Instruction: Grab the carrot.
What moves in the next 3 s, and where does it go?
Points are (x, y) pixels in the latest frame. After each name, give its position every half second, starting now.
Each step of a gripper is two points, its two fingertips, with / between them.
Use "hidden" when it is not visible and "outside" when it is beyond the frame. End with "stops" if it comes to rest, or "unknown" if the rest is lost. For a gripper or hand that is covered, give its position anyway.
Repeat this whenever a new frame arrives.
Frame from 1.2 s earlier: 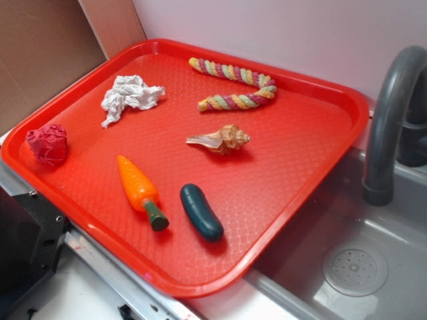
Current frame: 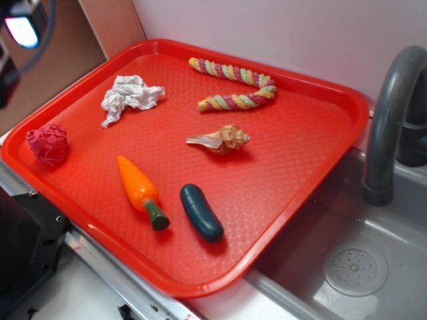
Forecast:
orange toy carrot: (141, 191) (141, 191) (141, 191) (145, 190) (138, 161) (114, 92) (111, 53)
robot's right gripper: (45, 42)/(22, 87) (119, 110)/(74, 149) (159, 152)/(108, 181) (169, 172)/(126, 202) (158, 170)/(132, 191) (113, 89)/(101, 114) (91, 45)/(101, 65)

